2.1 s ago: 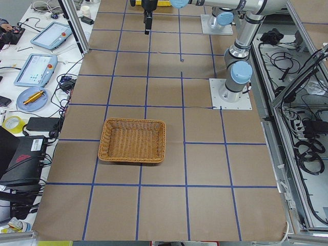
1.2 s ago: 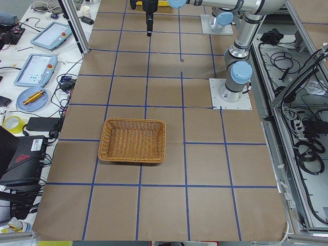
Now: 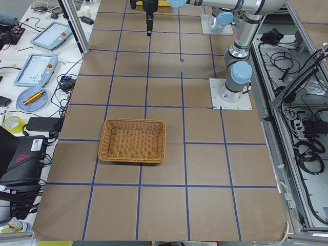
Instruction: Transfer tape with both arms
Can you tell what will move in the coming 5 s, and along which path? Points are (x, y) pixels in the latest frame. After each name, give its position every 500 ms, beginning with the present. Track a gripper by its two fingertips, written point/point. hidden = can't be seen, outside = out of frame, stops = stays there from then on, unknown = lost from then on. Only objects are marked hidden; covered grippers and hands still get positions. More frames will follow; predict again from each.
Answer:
robot's right gripper: outside outside outside outside outside outside outside outside outside outside (143, 13)/(143, 12)

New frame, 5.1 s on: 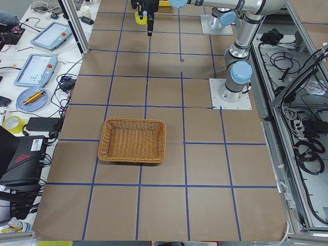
yellow tape roll: (141, 18) (145, 36) (147, 48) (147, 49) (148, 50) (148, 50) (148, 50) (148, 50) (145, 52) (136, 59) (127, 66)
robot's left gripper: (150, 37)/(150, 27) (150, 37)/(150, 27) (150, 36)/(150, 27) (150, 37)/(150, 27) (148, 39)/(148, 29) (144, 48)/(143, 38) (145, 52)/(144, 43) (146, 57)/(146, 50) (148, 58)/(148, 55) (143, 59)/(143, 57) (128, 68)/(128, 65)
robot's right gripper: (142, 20)/(142, 18) (143, 45)/(144, 43) (145, 52)/(147, 50) (143, 48)/(147, 41) (140, 19)/(143, 12) outside outside outside stops

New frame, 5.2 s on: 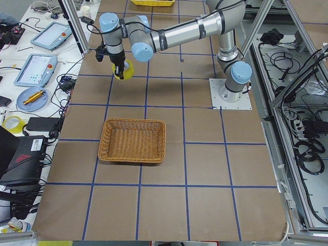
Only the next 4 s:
yellow tape roll: (123, 70) (130, 106) (131, 120) (131, 132) (132, 142) stops
robot's left gripper: (123, 78)/(123, 75) (126, 118)/(127, 115) (131, 142)/(133, 139) (129, 151)/(130, 148) (124, 147)/(128, 138) (119, 114)/(124, 102) (128, 73)/(130, 62) (145, 49)/(144, 38) (151, 38)/(151, 28)

